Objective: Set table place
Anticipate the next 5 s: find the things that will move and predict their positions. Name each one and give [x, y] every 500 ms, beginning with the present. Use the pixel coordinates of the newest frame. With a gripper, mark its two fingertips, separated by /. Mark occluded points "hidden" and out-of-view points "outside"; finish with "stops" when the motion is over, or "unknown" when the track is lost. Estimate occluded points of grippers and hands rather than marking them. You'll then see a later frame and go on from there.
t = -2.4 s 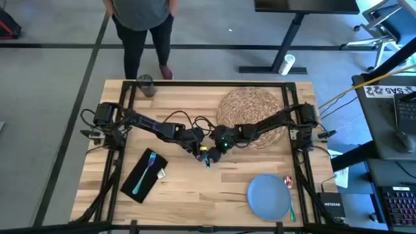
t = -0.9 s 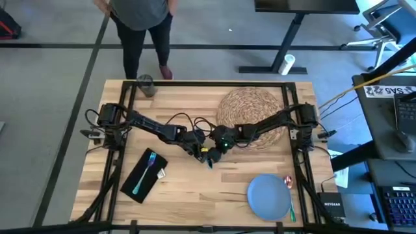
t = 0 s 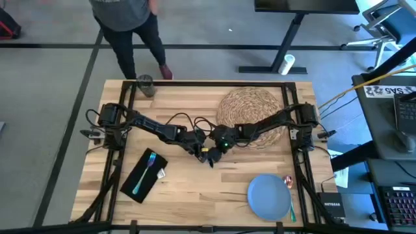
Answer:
iridescent teal knife: [205, 148] [205, 148] [205, 149] [205, 149] [205, 149] [205, 149] [204, 150] [204, 151] [206, 145] [209, 142] [213, 137]
left gripper: [205, 153]/[208, 151] [205, 153]/[208, 151] [205, 153]/[208, 151] [205, 153]/[208, 151] [205, 153]/[209, 150] [203, 154]/[210, 150] [202, 147]/[210, 139] [201, 141]/[209, 133] [200, 132]/[207, 124] [198, 125]/[203, 116] [197, 122]/[202, 113]
right gripper: [213, 158]/[206, 152] [213, 158]/[206, 152] [212, 157]/[207, 153] [210, 156]/[207, 153] [210, 156]/[207, 154] [210, 156]/[207, 154] [210, 156]/[208, 154] [211, 157]/[209, 155] [215, 152]/[212, 150] [217, 147]/[215, 144] [221, 140]/[220, 137]

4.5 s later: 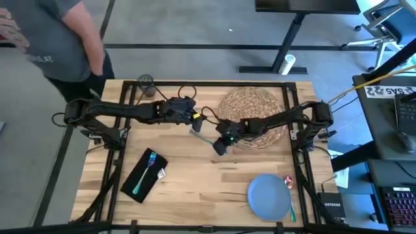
iridescent teal knife: [209, 142] [213, 137] [226, 122] [244, 113] [249, 119] [249, 121] [249, 121] [249, 121] [249, 121] [249, 121] [251, 124]
left gripper: [198, 125]/[203, 116] [197, 122]/[202, 113] [197, 122]/[202, 112] [197, 122]/[202, 112] [197, 122]/[202, 113] [196, 125]/[201, 116] [194, 129]/[199, 121] stops
right gripper: [217, 147]/[215, 144] [221, 140]/[219, 138] [230, 124]/[229, 122] [244, 115]/[243, 111] [257, 116]/[254, 109] [254, 121]/[249, 113] [248, 123]/[242, 115] [247, 122]/[242, 115] [247, 122]/[242, 115] [246, 120]/[242, 116] [248, 122]/[245, 119]

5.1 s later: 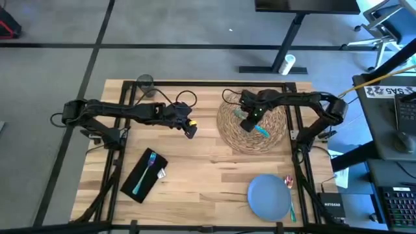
iridescent teal knife: [252, 124] [259, 123] [258, 124] [258, 126] [256, 132] [255, 133] [255, 134] [255, 135] [255, 137] [250, 136] [244, 138]
round woven placemat: [252, 122] [252, 122] [252, 122] [251, 123] [248, 130] [248, 131] [248, 132] [248, 135] [248, 138] [243, 138] [238, 141]
left gripper: [192, 130]/[198, 122] [192, 130]/[198, 122] [192, 130]/[198, 122] [193, 129]/[198, 121] [195, 128]/[201, 120] [203, 132]/[209, 124] [209, 136]/[215, 129] [213, 140]/[219, 134] [216, 145]/[220, 142] [215, 147]/[219, 145] [209, 144]/[215, 137]
right gripper: [248, 123]/[246, 120] [254, 122]/[251, 119] [247, 122]/[243, 117] [237, 127]/[232, 122] [235, 139]/[232, 135] [238, 133]/[233, 126] [243, 130]/[238, 123] [244, 128]/[239, 120] [239, 125]/[234, 119] [231, 122]/[227, 117] [226, 122]/[221, 117]

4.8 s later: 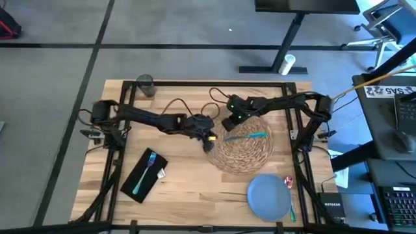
iridescent teal knife: [245, 137] [243, 138] [242, 138] [240, 144] [238, 146] [236, 145] [232, 143] [229, 142] stops
round woven placemat: [239, 140] [236, 142] [235, 142] [233, 148] [232, 151] [229, 151] [225, 150] stops
left gripper: [211, 145]/[218, 138] [205, 142]/[211, 136] [205, 137]/[212, 131] [204, 147]/[209, 143] [202, 141]/[207, 135] [200, 135]/[206, 128] stops
right gripper: [228, 123]/[223, 118] [224, 121]/[218, 115] [228, 118]/[222, 111] [234, 120]/[228, 114] [238, 124]/[233, 119] [236, 125]/[231, 120] [230, 121]/[225, 115] [229, 122]/[224, 116] [236, 136]/[231, 128] [239, 141]/[235, 133] [239, 142]/[235, 135]

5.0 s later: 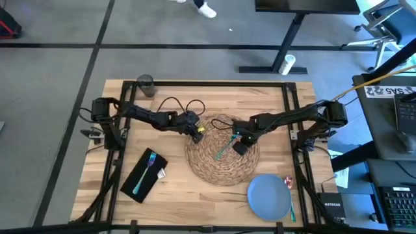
iridescent teal knife: [228, 143] [229, 138] [229, 137] [229, 136] [229, 136] [229, 136] [230, 136] [234, 136] [238, 137] [241, 139] [242, 140]
left gripper: [200, 133]/[205, 129] [198, 138]/[203, 135] [198, 143]/[203, 138] stops
right gripper: [239, 142]/[235, 135] [238, 134]/[233, 128] [235, 130]/[229, 125] [231, 129]/[225, 122] [230, 132]/[223, 125] [230, 133]/[225, 128] [231, 133]/[227, 130] [235, 133]/[231, 130] [238, 134]/[235, 131] [241, 135]/[238, 133] [242, 139]/[238, 134]

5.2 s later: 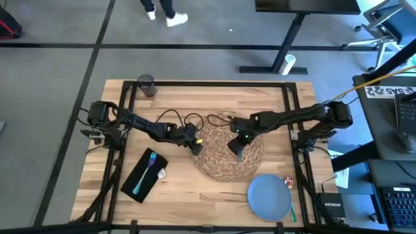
right gripper: [242, 140]/[237, 135] [241, 144]/[235, 138] [240, 146]/[233, 140] [240, 146]/[233, 140] [241, 147]/[235, 140] [241, 147]/[235, 140] [241, 147]/[235, 140] [241, 147]/[235, 140] [238, 146]/[233, 139] [240, 147]/[235, 139] [248, 151]/[244, 141]

